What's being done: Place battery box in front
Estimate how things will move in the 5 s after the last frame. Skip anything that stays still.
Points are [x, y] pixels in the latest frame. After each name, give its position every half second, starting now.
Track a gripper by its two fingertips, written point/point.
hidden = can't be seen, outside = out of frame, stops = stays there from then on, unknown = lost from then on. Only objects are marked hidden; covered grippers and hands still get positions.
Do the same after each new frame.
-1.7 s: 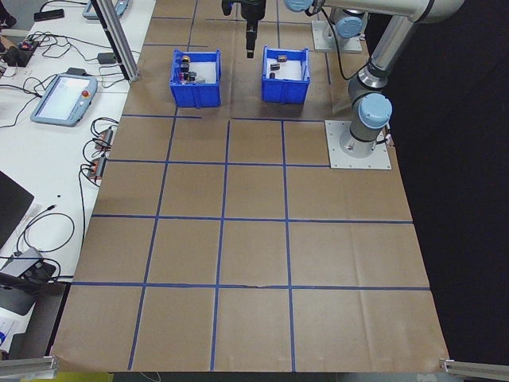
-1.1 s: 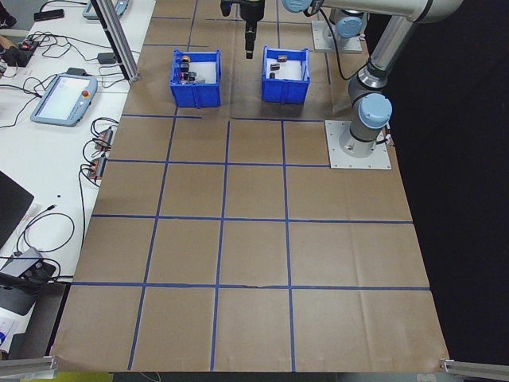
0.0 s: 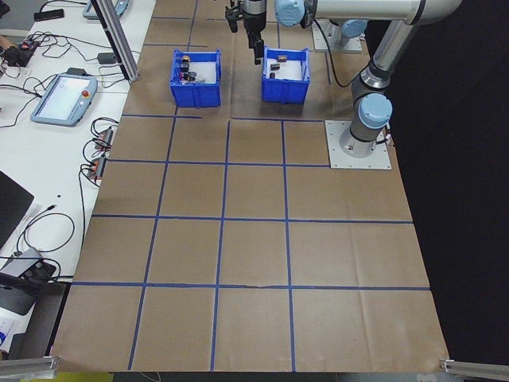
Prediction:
blue bin with push buttons: [196, 78] [196, 78] [196, 78] [195, 78] [195, 78] [195, 78] [189, 65] [186, 47] [188, 25] [190, 4] [206, 2]
blue bin with dark batteries: [285, 75] [285, 75] [285, 75] [285, 75] [285, 75] [285, 75] [286, 76] [279, 76] [265, 76] [251, 76] [224, 72]
left gripper: outside outside [206, 54]/[229, 54] [208, 59]/[226, 59] [210, 64]/[222, 64] [212, 69]/[219, 69] [207, 55]/[213, 55] [204, 47]/[209, 47] outside outside outside
right gripper: [258, 64]/[261, 58] [275, 63]/[288, 61] [292, 61]/[315, 64] [295, 64]/[313, 66] [298, 66]/[311, 68] [300, 69]/[310, 70] [302, 70]/[309, 71] [297, 71]/[302, 71] [284, 70]/[289, 71] [271, 70]/[277, 71] [243, 67]/[249, 68]

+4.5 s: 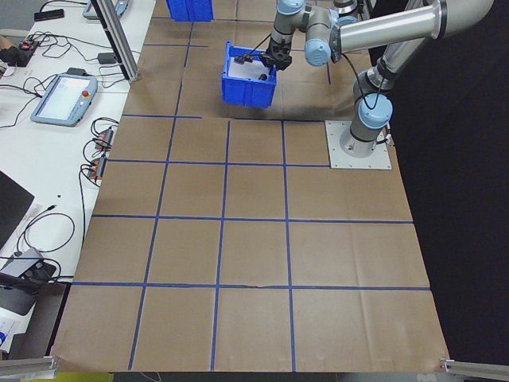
blue bin with push buttons: [190, 2] [206, 2] [221, 2] [231, 4] [239, 7] [245, 11] [252, 18] [260, 31] [267, 44] [270, 51] [272, 58]
blue bin with dark batteries: [250, 76] [223, 72] [202, 69] [198, 70] stops
left gripper: outside outside outside outside outside outside [268, 10]/[273, 10] [276, 20]/[281, 20] [284, 31]/[289, 31] [284, 38]/[293, 39] [283, 46]/[296, 47]
right gripper: [270, 70]/[276, 71] [242, 67]/[247, 68] [220, 64]/[226, 65] [215, 63]/[221, 64] [215, 59]/[225, 62] [219, 52]/[235, 58] [227, 50]/[244, 56] [241, 57]/[250, 57] [254, 64]/[255, 57] stops

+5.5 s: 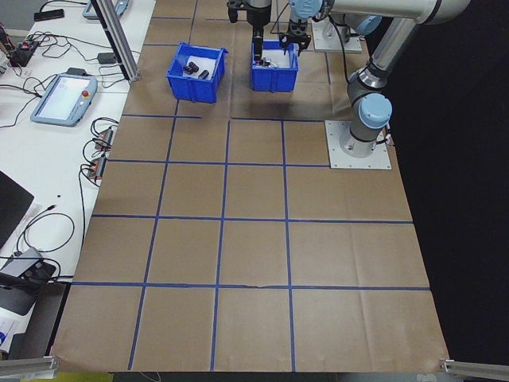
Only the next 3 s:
left gripper: [283, 54]/[300, 55] [273, 40]/[293, 42] outside outside outside outside outside

